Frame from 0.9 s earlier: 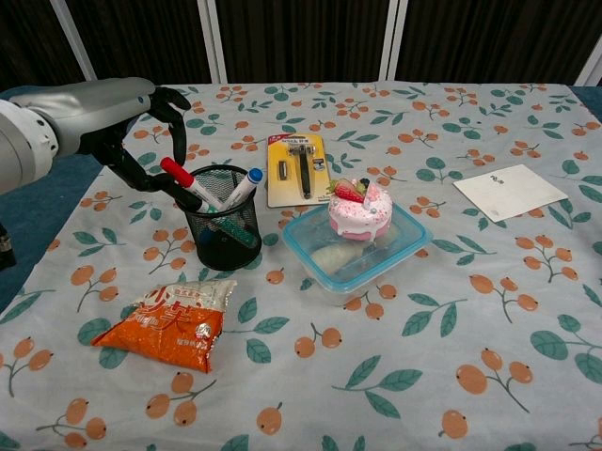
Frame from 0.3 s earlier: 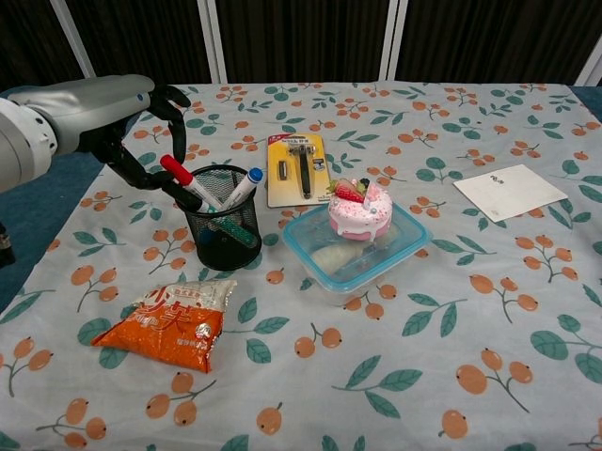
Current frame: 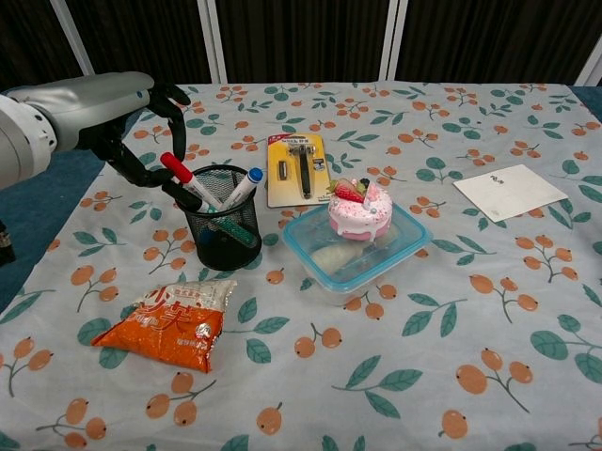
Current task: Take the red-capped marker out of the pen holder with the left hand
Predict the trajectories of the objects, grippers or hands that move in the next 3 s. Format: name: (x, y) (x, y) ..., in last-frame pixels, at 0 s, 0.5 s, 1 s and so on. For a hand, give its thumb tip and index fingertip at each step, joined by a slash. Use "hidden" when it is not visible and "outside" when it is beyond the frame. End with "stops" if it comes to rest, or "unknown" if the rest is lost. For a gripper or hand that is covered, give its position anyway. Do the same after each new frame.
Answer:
red-capped white marker: (206, 194) (200, 175) (170, 85) (102, 107) (84, 173) (93, 235) (93, 235)
left robot hand: (172, 173)/(180, 160) (165, 153)/(173, 138) (134, 62)/(144, 37) (67, 86)/(74, 63) (64, 116)/(76, 81) (75, 128)/(97, 69) outside

